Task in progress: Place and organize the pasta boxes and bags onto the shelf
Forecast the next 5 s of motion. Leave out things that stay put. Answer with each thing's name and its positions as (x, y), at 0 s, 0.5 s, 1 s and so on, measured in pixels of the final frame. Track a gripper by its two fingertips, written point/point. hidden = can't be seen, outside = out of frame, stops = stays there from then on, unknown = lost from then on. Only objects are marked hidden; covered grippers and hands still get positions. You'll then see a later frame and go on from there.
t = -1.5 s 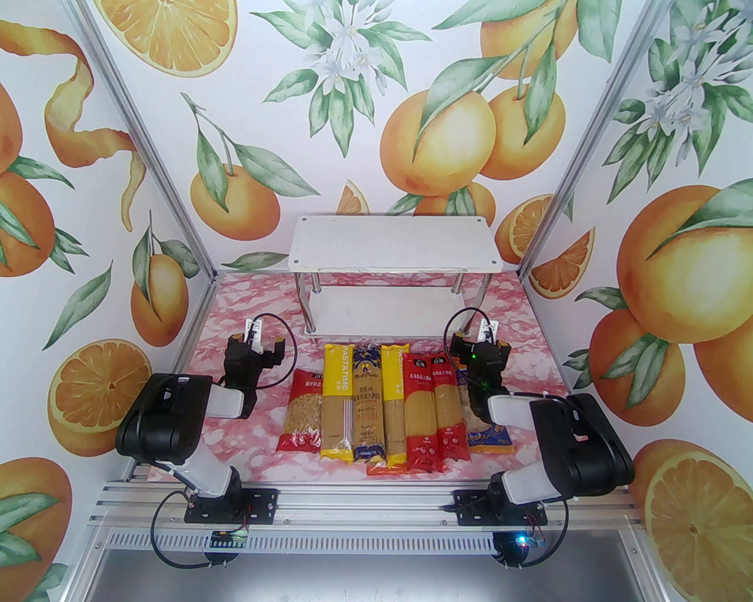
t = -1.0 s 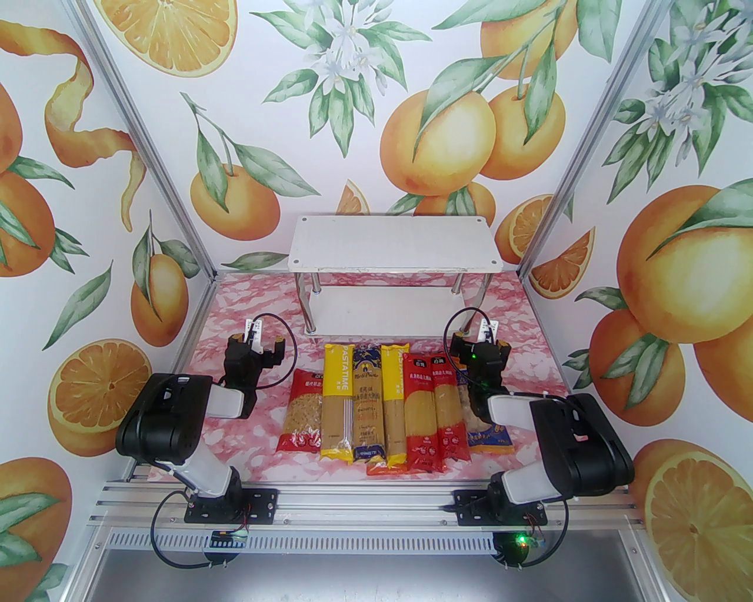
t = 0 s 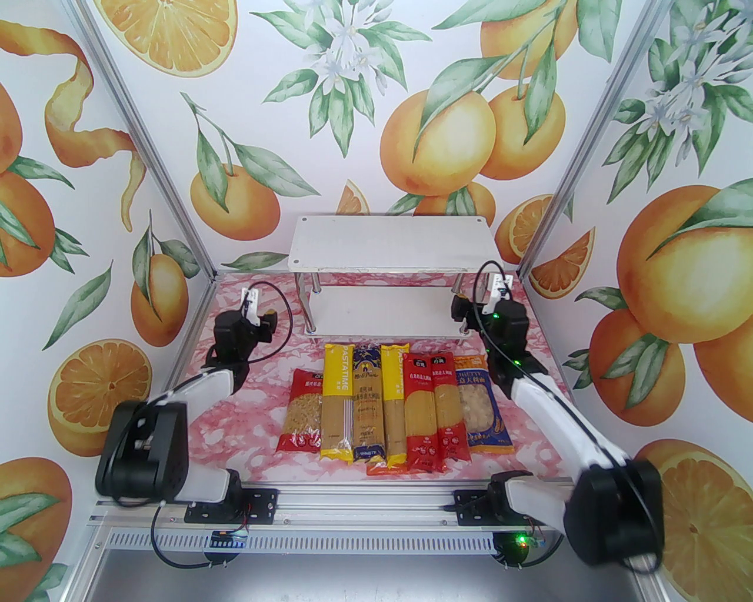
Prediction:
red spaghetti bag: (421, 412) (421, 412) (421, 412) (421, 412) (422, 412) (423, 409) (424, 390) (427, 351) (434, 323) (439, 312) (441, 307)
left gripper: (229, 313)/(273, 313) (242, 333)/(286, 334) (255, 353)/(299, 356) stops
right gripper: (458, 300)/(506, 305) (431, 355)/(476, 355) (405, 410)/(446, 406) (405, 421)/(444, 416) (405, 423)/(440, 418) (412, 422)/(437, 418) (416, 404)/(438, 401) (418, 365)/(440, 363) (422, 336)/(444, 333) (427, 321)/(448, 318) (429, 315)/(450, 313)

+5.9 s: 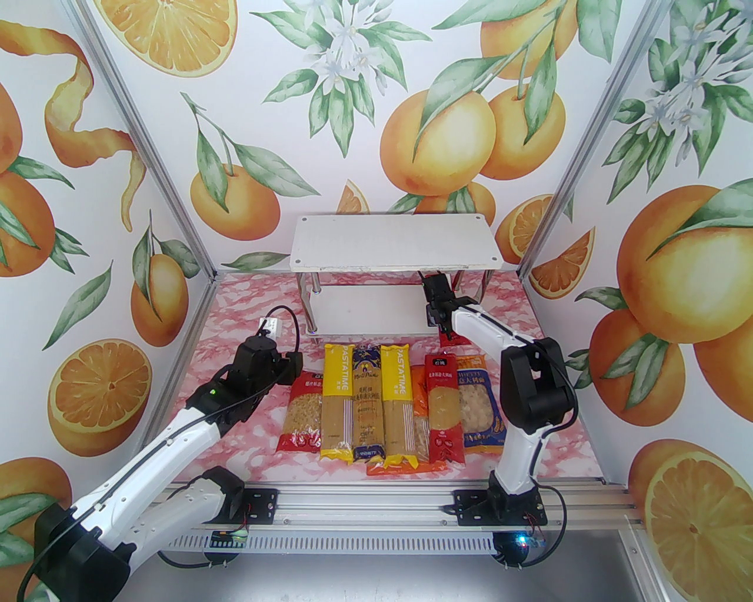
red spaghetti bag: (444, 407) (444, 407) (444, 407) (444, 407) (444, 407) (444, 407) (444, 407) (439, 401) (430, 375) (420, 337) (419, 317)
left gripper: (255, 353)/(299, 356) (254, 354)/(298, 359) (282, 367)/(322, 374) (292, 367)/(332, 373) (292, 367)/(332, 373) (291, 368)/(331, 373) (288, 367)/(329, 373) (285, 366)/(326, 372) (285, 366)/(326, 372) stops
right gripper: (433, 313)/(455, 310) (439, 315)/(469, 313) (428, 384)/(465, 382) (425, 415)/(461, 413) (424, 419)/(460, 416) (427, 421)/(456, 417) (430, 421)/(454, 417) (429, 416)/(452, 413) (421, 389)/(444, 385) (410, 349)/(433, 345) (407, 327)/(430, 324)

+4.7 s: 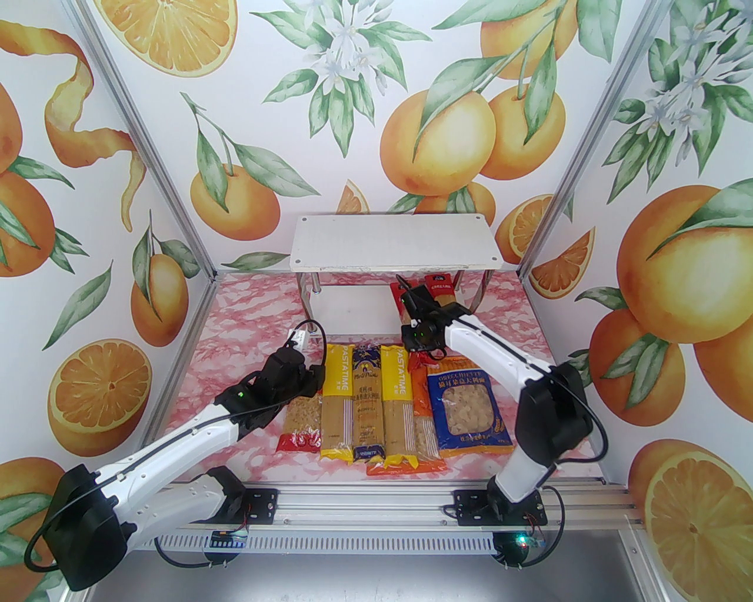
red spaghetti bag: (416, 322) (420, 314) (423, 311) stops
right gripper: (406, 334)/(429, 330) (408, 323)/(431, 320) (412, 317)/(433, 315) (413, 312)/(436, 311) (409, 311)/(439, 311) (408, 311)/(442, 311) (414, 311)/(446, 311) (414, 316)/(445, 315) (411, 316)/(444, 315) (402, 332)/(438, 331) (373, 405)/(410, 400)

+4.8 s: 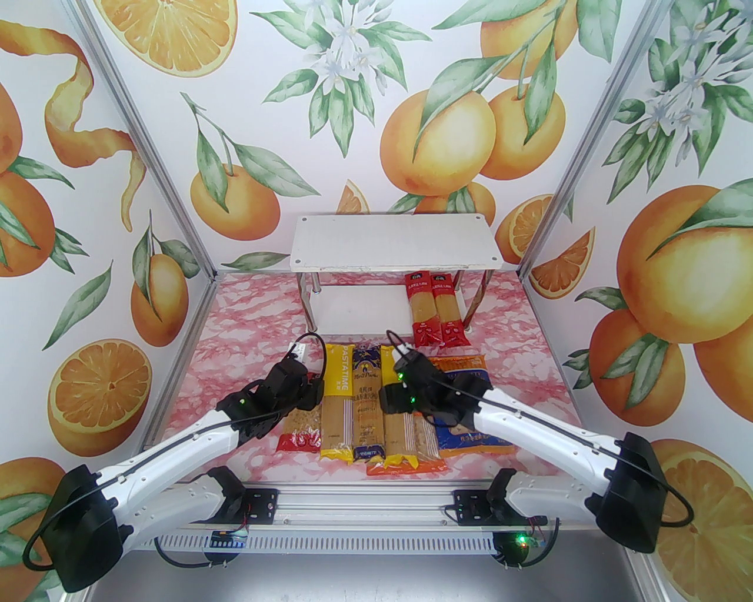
dark blue spaghetti bag: (368, 402) (368, 402) (368, 402) (369, 399) (376, 384) (384, 366) (391, 339) (398, 312) stops
right gripper: (381, 396)/(419, 392) (357, 419)/(394, 412) (348, 421)/(383, 414) (357, 417)/(382, 412) (366, 401)/(390, 396) (374, 383)/(398, 377) (381, 351)/(403, 347) (387, 320)/(408, 316) (389, 315)/(411, 313) stops

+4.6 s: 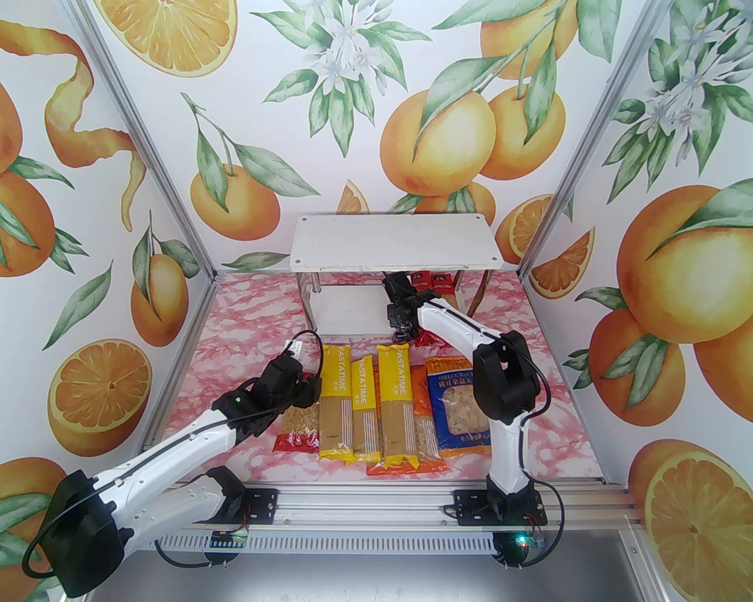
left gripper: (278, 374)/(318, 381) (278, 373)/(318, 380) (279, 373)/(319, 380) (281, 370)/(321, 377) (285, 369)/(326, 376) (289, 375)/(330, 383) (297, 385)/(336, 393) (306, 396)/(344, 404) (315, 407)/(352, 415) (321, 411)/(353, 418) (326, 412)/(351, 417)
right gripper: (391, 314)/(412, 312) (391, 313)/(416, 311) (392, 311)/(419, 310) (399, 311)/(426, 309) (406, 314)/(434, 312) (404, 321)/(437, 320) (406, 328)/(441, 327) (409, 334)/(445, 334) (412, 340)/(449, 340) stops

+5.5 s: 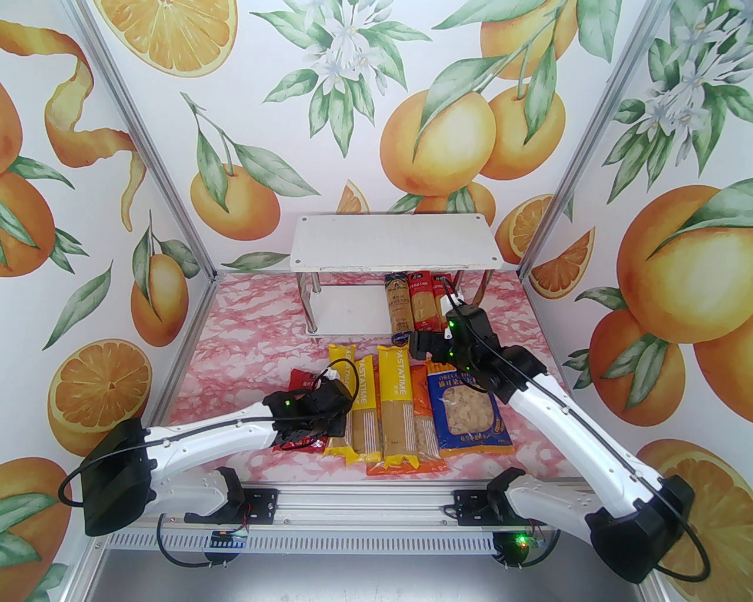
yellow spaghetti bag: (341, 401) (331, 378) (335, 352) (350, 334) (365, 316) (374, 306) stops
left gripper: (328, 413)/(348, 416) (318, 388)/(338, 391) (324, 361)/(343, 363) (339, 341)/(358, 343) (354, 321)/(372, 323) (363, 310)/(382, 311) (362, 310)/(384, 312) (359, 310)/(386, 313) (356, 322)/(387, 326) (354, 342)/(386, 347) (346, 404)/(380, 411)

